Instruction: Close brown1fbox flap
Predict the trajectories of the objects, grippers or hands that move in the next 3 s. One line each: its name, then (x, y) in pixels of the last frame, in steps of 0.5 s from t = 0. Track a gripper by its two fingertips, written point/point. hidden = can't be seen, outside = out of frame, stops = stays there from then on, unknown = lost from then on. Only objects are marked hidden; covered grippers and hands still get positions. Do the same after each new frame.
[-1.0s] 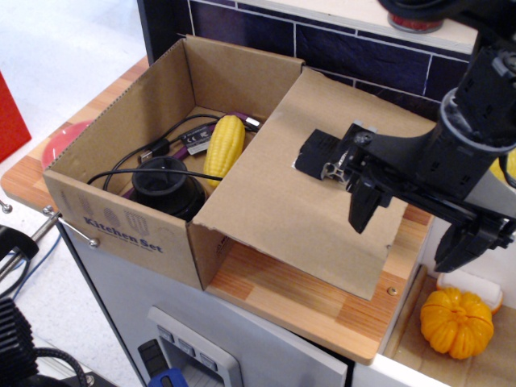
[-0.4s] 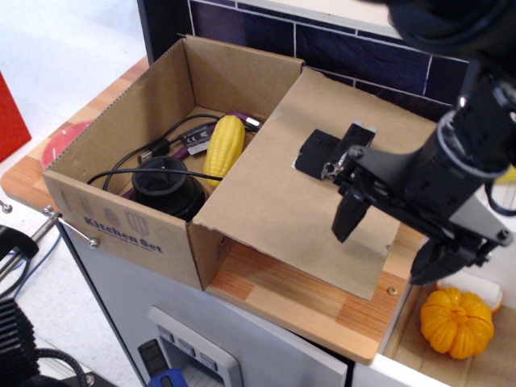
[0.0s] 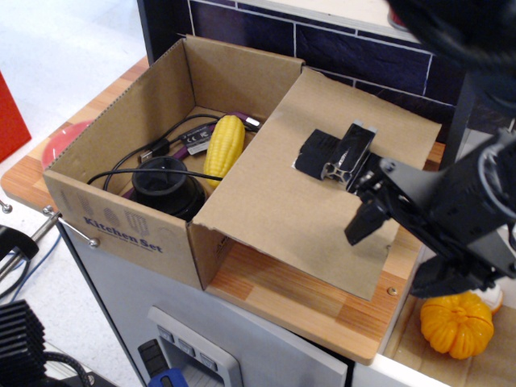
brown cardboard box flap: (324, 178) (324, 179) (322, 185) (327, 170) (326, 144) (283, 116) (241, 94)
black robot gripper: (351, 244)/(412, 293) (343, 249)/(401, 301) (315, 246)/(372, 304) (315, 209)/(378, 280) (318, 131)/(370, 221) (244, 71)/(258, 157) (156, 46)/(139, 129)

